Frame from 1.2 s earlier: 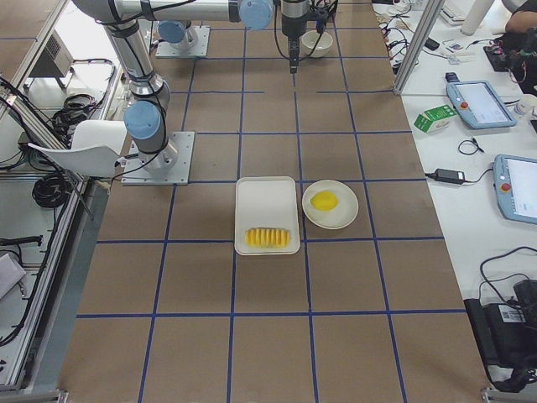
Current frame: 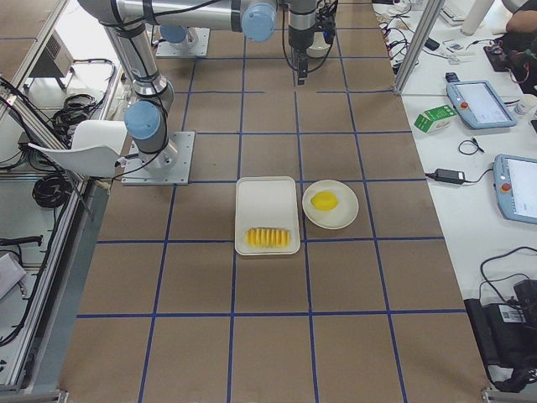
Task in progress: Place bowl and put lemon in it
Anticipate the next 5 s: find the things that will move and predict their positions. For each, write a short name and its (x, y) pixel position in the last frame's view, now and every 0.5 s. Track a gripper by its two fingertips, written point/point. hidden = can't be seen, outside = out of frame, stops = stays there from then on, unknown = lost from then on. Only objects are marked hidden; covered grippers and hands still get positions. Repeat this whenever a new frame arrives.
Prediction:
white bowl: (316, 44) (316, 44) (316, 44) (317, 44) (318, 44) (310, 58) (302, 73) (300, 80) stops
yellow lemon: (324, 201) (324, 201) (324, 201) (324, 201) (324, 201) (327, 197) (327, 167) (322, 112) (313, 80) (305, 68) (301, 72)
left gripper: (301, 85)/(301, 78) (313, 136)/(312, 127) (324, 187)/(323, 176) (329, 211)/(328, 199) (328, 211)/(327, 199) (331, 206)/(329, 194) (330, 175)/(328, 164) (323, 120)/(322, 109) (313, 89)/(313, 79) (304, 77)/(304, 68) (300, 80)/(300, 71)
right gripper: (320, 35)/(320, 30) (319, 38)/(319, 33) (318, 41)/(318, 36) (317, 42)/(317, 37) (317, 41)/(317, 37) (309, 54)/(309, 50) (303, 64)/(303, 59) (306, 58)/(306, 52) outside outside outside

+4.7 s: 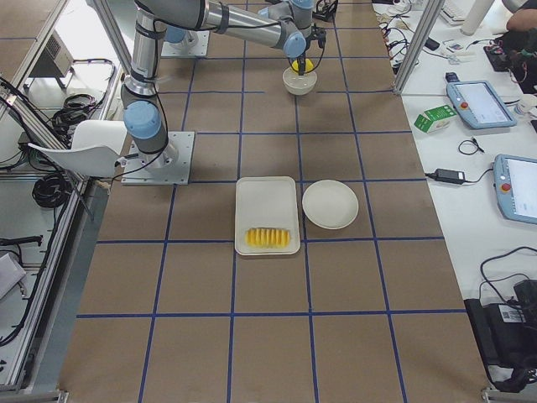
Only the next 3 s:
yellow lemon: (302, 65) (300, 76) stops
left gripper: (301, 75)/(301, 65) (300, 83)/(300, 75) (300, 81)/(300, 73) (301, 73)/(301, 65) (286, 66)/(286, 59) (282, 64)/(282, 58) (281, 64)/(281, 57)

